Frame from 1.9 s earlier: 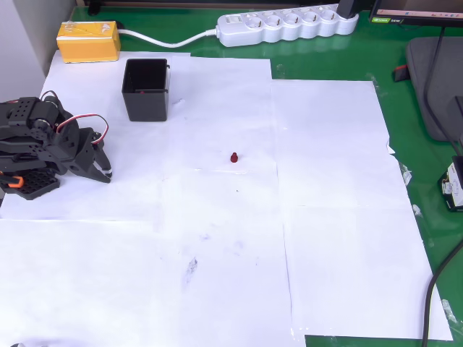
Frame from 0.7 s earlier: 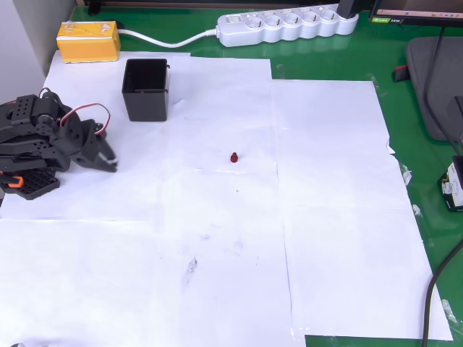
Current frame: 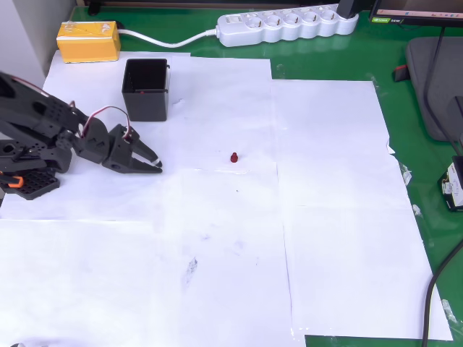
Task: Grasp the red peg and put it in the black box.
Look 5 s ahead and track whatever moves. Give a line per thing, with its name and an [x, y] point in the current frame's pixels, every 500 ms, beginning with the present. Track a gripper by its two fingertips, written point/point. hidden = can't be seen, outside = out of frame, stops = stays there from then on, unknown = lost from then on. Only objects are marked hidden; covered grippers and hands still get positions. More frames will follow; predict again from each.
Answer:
black robot gripper: [161, 171]/[161, 166] [167, 169]/[166, 163] [170, 172]/[169, 166] [180, 172]/[179, 167] [190, 165]/[189, 161] [196, 163]/[194, 158] [197, 168]/[195, 164] [199, 170]/[198, 163] [203, 170]/[201, 155] [208, 170]/[205, 144] [216, 169]/[212, 138]

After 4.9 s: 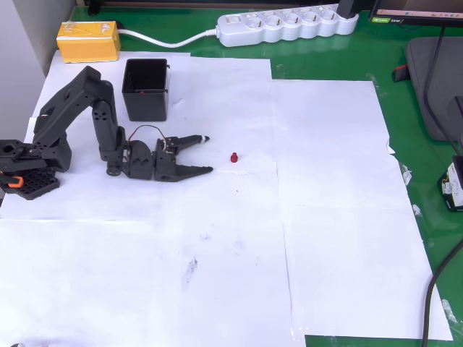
black robot gripper: [213, 168]/[209, 138] [224, 170]/[220, 139] [233, 169]/[229, 140] [237, 168]/[232, 139] [237, 167]/[232, 137] [237, 164]/[231, 133] [238, 162]/[232, 132] [239, 163]/[233, 133] [239, 163]/[237, 143] [238, 163]/[236, 150] [236, 159]/[235, 149]

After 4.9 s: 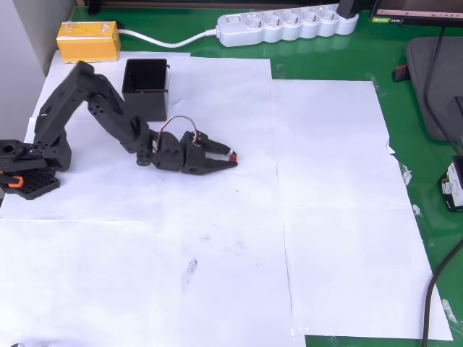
red peg: [233, 158] [229, 130] [226, 102] [176, 60] [162, 55] [154, 62] [151, 76] hidden [151, 108] hidden hidden
black robot gripper: [237, 164]/[236, 155] [231, 137]/[232, 128] [226, 111]/[229, 100] [175, 69]/[179, 59] [158, 62]/[163, 53] [149, 69]/[155, 61] [145, 82]/[151, 74] [145, 82]/[157, 59] [147, 74]/[153, 62] [148, 73]/[156, 55] [147, 80]/[158, 52]

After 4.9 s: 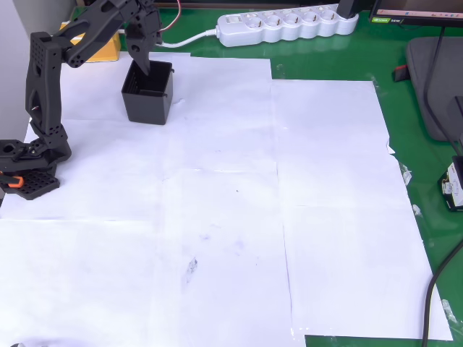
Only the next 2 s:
black robot gripper: [148, 75]/[160, 46] [144, 97]/[152, 77] [140, 119]/[144, 108] [135, 143]/[138, 134] [131, 167]/[131, 160]

